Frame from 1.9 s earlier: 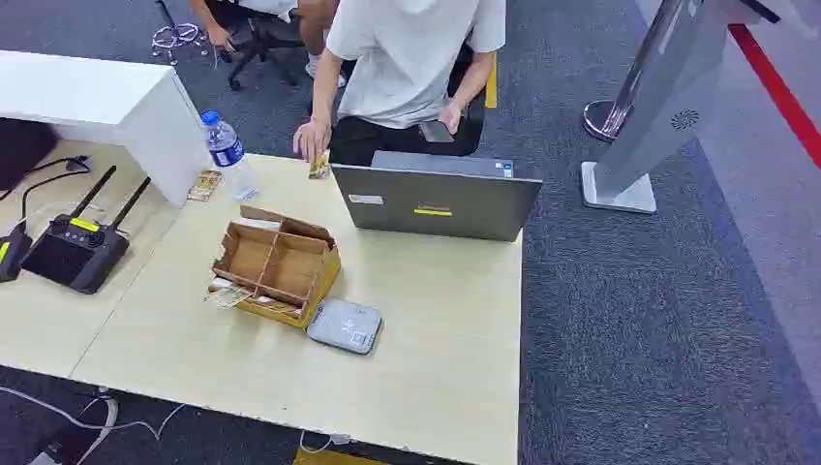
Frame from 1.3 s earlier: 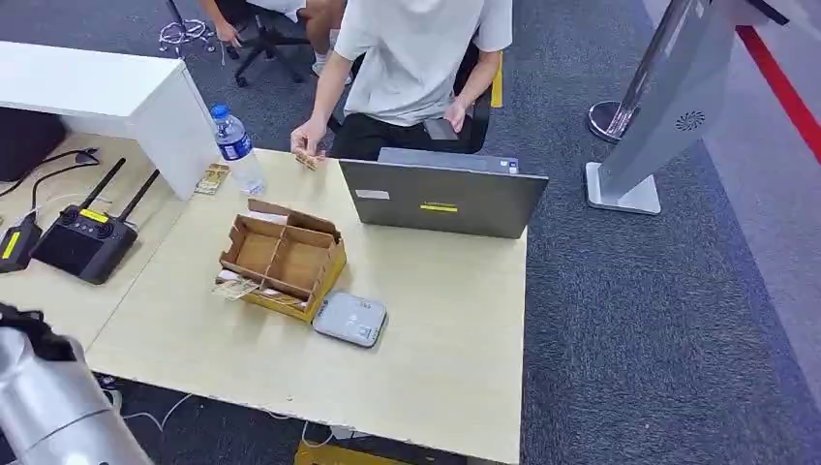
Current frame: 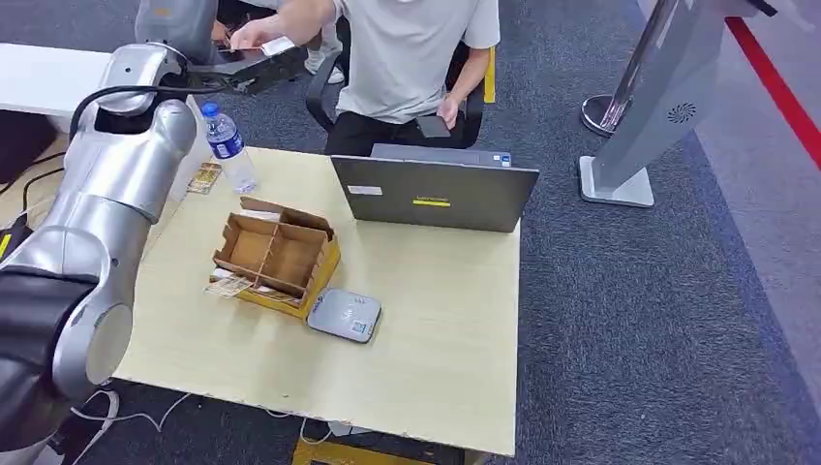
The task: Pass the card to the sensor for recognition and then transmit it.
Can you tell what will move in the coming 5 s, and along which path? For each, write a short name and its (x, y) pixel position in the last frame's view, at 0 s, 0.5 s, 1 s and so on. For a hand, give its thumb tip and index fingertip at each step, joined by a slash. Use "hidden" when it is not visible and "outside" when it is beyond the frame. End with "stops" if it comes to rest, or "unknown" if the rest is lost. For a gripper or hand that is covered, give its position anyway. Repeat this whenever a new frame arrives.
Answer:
yellow printed card: (237, 50) (254, 32) (290, 39) (385, 197) (369, 246) (355, 289) (349, 305) (351, 292) (304, 168) (225, 75) (284, 124)
robot hand: (239, 39)/(218, 3) (256, 31)/(242, 6) (292, 46)/(285, 29) (386, 204)/(386, 188) (373, 254)/(376, 239) (358, 298)/(363, 285) (351, 315)/(356, 303) (355, 302)/(358, 289) (303, 174)/(299, 162) (222, 83)/(219, 69) (222, 108)/(196, 29)
human hand on the left: (240, 44)/(232, 49) (289, 90)/(282, 96) (333, 134)/(325, 140) (347, 151)/(335, 153) (345, 153)/(331, 155) (344, 154)/(330, 155) (344, 154)/(330, 155) (340, 150)/(327, 154) (325, 116)/(347, 136) (233, 59)/(245, 80) (288, 116)/(282, 124)

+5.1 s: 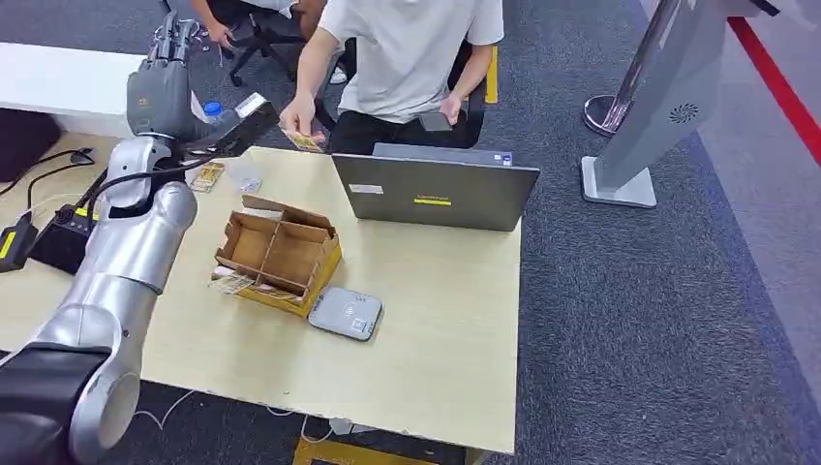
yellow printed card: (303, 140) (312, 154) (322, 168) (326, 173) stops
tan printed card: (272, 294) (272, 294) (272, 294) (272, 294) (272, 294) (272, 294) (272, 294) (272, 294) (272, 294) (277, 287) (283, 279)
black smartphone: (436, 122) (430, 120) (424, 119) (417, 116) (414, 113) (414, 113) (413, 113) (414, 116) (389, 119) (373, 125) (357, 131)
robot hand: (226, 117)/(194, 22) (248, 203)/(242, 119) (271, 289)/(291, 216) (255, 338)/(284, 269) (242, 340)/(265, 272) (253, 329)/(269, 259) (260, 313)/(276, 243) (264, 306)/(277, 235) (269, 304)/(283, 235) (273, 295)/(283, 247) (276, 285)/(282, 259)
human hand on the left: (307, 134)/(298, 139) (333, 141)/(324, 146) (360, 148)/(351, 154) (388, 124)/(384, 137) (403, 104)/(400, 122) (405, 104)/(403, 121) (405, 107)/(404, 122) (403, 109)/(400, 126) (380, 117)/(377, 132) (363, 122)/(360, 135) (347, 127)/(343, 138)
human hand on the right: (453, 123)/(435, 118) (443, 115)/(434, 119) (433, 106)/(433, 120) (426, 102)/(428, 120) (423, 102)/(425, 118) (424, 105)/(425, 118) (426, 104)/(425, 118) (428, 108)/(426, 122) (399, 99)/(402, 122) (402, 117)/(408, 134) (406, 134)/(415, 146)

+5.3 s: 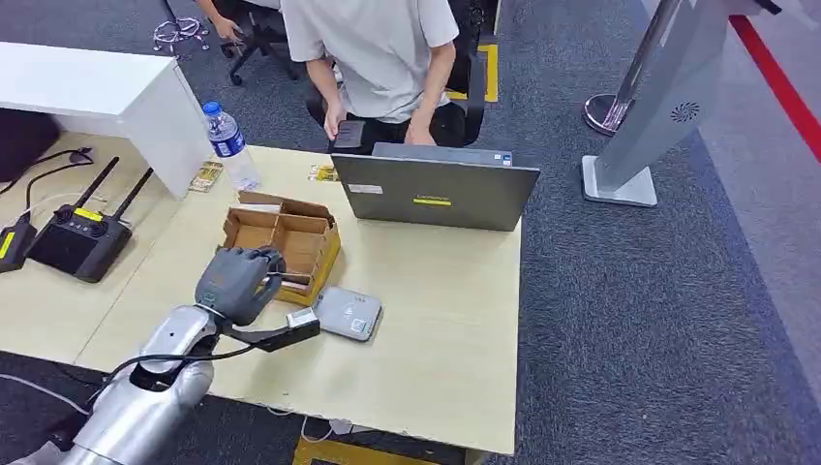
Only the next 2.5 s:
tan printed card: (286, 275) (268, 210) (259, 106) (261, 73) (294, 131) (312, 174)
robot hand: (278, 279)/(281, 266) (259, 217)/(259, 204) (245, 114)/(243, 99) (257, 89)/(247, 26) (210, 118)/(185, 26) outside
human hand on the left: (337, 130)/(332, 140) (332, 131)/(327, 140) (328, 130)/(323, 140) (325, 130)/(320, 140) stops
human hand on the right: (408, 145)/(419, 153) (368, 121)/(366, 136) (315, 67)/(284, 98) (284, 61)/(261, 80) (305, 117)/(298, 131) (390, 146)/(400, 161)
background person's hand: (241, 33)/(235, 41) (234, 39)/(227, 47) (227, 37)/(221, 45) outside (221, 36)/(214, 45) (221, 19)/(214, 26)

